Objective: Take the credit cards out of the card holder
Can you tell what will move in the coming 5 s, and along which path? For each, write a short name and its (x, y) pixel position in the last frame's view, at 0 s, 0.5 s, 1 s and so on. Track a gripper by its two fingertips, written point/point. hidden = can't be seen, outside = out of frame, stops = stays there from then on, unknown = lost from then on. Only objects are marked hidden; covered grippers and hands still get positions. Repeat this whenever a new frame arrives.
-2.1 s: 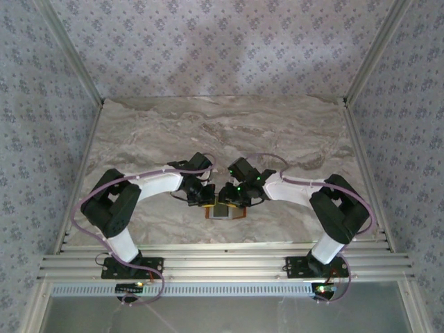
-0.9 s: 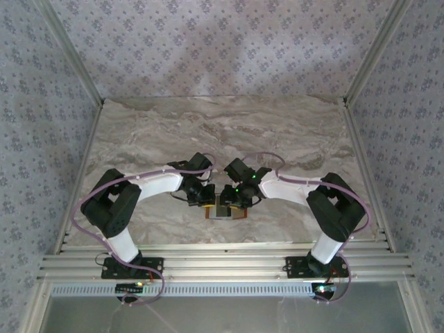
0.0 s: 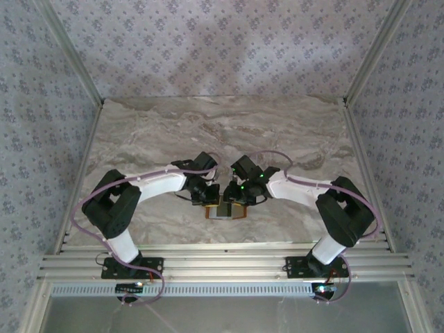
black credit card: (224, 206) (224, 206) (225, 206) (228, 204) (231, 203) (234, 200) (241, 187) (243, 173) (245, 166) stops
robot's right gripper: (226, 200)/(233, 202) (229, 205)/(234, 206) (229, 205)/(231, 206) (233, 202)/(233, 202) (234, 202)/(235, 203) (238, 198)/(238, 198) (244, 185)/(244, 185) (247, 170)/(247, 170) (247, 159)/(247, 159) (246, 164)/(246, 164) (244, 168)/(244, 168)

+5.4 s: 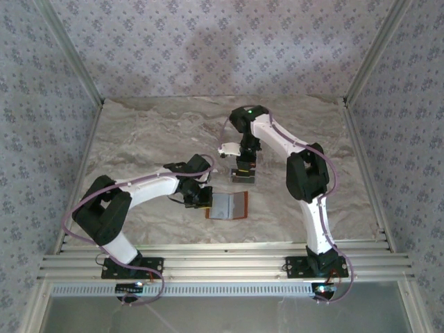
robot's right gripper: (243, 170)/(243, 170) (244, 172)/(244, 172) (245, 172)/(245, 169) (248, 167)/(249, 162) (247, 163)/(251, 158) (237, 175)/(242, 174) (217, 187)/(224, 188) (209, 198)/(216, 199) (211, 205)/(216, 206) (215, 206)/(222, 207) (229, 206)/(239, 206)

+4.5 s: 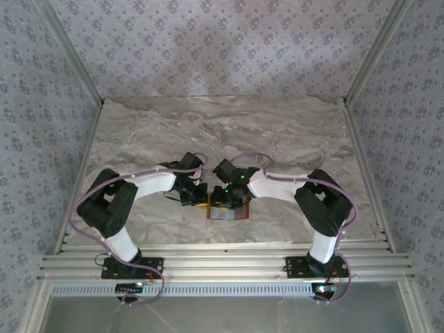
robot's left gripper: (205, 204)/(206, 203) (205, 204)/(206, 204) (205, 204)/(206, 204) (205, 203)/(206, 203) (213, 201)/(213, 201) (215, 204)/(216, 204) stops
robot's right gripper: (214, 206)/(221, 207) (227, 206)/(237, 206) (238, 205)/(248, 204) (241, 202)/(251, 202) (231, 202)/(239, 204) (223, 200)/(230, 202) (221, 203)/(228, 204) (223, 204)/(229, 205) (226, 204)/(232, 205) (229, 205)/(235, 206) (226, 205)/(231, 206)

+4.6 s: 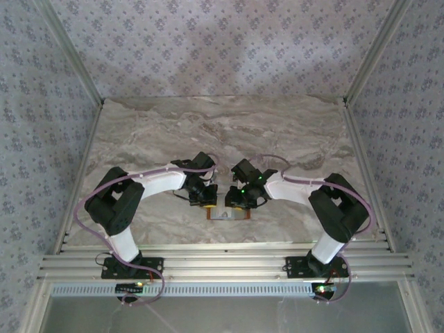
white patterned credit card: (224, 206) (223, 206) (223, 205) (224, 204) (224, 204) (223, 205) (224, 205) (225, 205) (235, 203) (244, 187) (253, 167)
robot's right gripper: (228, 205)/(234, 207) (227, 205)/(230, 206) (227, 204)/(228, 204) (231, 202)/(231, 202) (228, 201)/(229, 201) (226, 202)/(228, 203) (224, 204)/(226, 205) (227, 203)/(227, 203) (239, 200)/(239, 200) (246, 184)/(246, 184) (249, 164)/(249, 164)

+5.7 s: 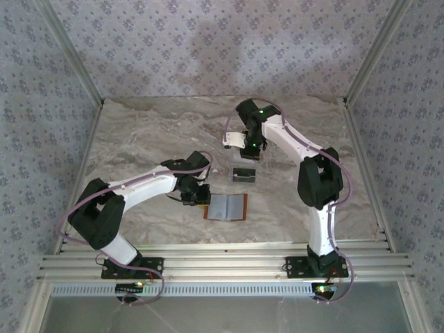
robot's right gripper: (245, 156)/(245, 156) (246, 165)/(246, 164) (247, 151)/(248, 146) (238, 155)/(240, 153) (219, 193)/(222, 193) (209, 205)/(213, 206) (213, 207)/(221, 208) (228, 208)/(239, 208) (241, 209)/(251, 209) (235, 203)/(244, 203) (221, 200)/(226, 201)

